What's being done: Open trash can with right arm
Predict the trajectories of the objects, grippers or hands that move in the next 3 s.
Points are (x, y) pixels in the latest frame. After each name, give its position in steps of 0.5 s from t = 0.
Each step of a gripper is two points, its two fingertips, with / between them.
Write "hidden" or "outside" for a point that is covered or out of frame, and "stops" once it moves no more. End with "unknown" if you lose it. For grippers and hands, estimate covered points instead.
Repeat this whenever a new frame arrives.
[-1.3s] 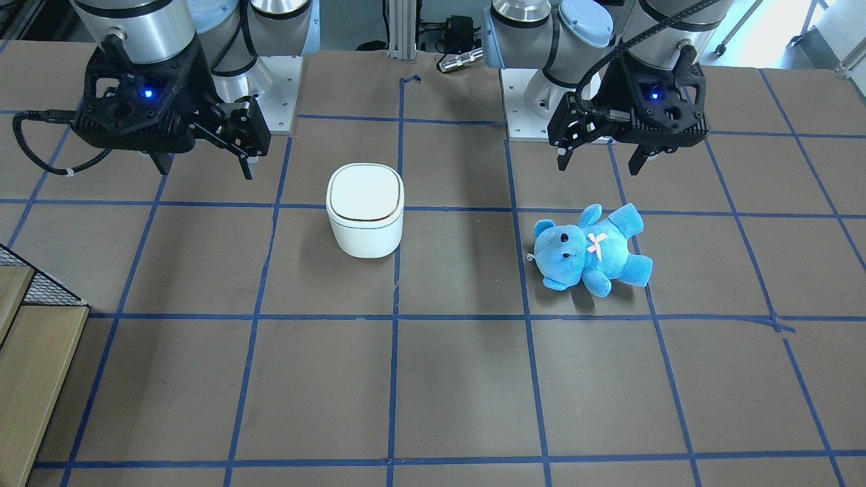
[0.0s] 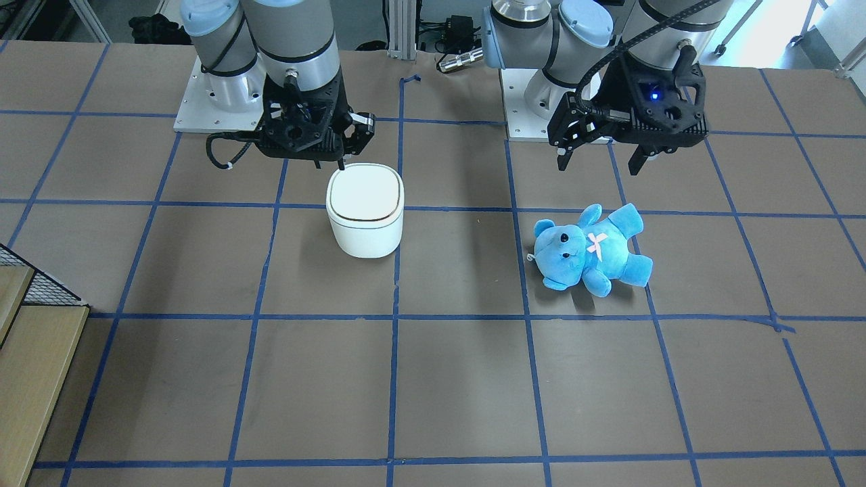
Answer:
white trash can lid: (364, 191) (364, 191) (364, 192) (367, 191) (374, 188) (376, 182) (379, 176)
left gripper: (317, 166)/(341, 169) (345, 185)/(355, 187) (350, 190)/(358, 191) (350, 192)/(368, 192) (348, 193)/(390, 193) (269, 192)/(329, 192) (190, 190)/(268, 190)

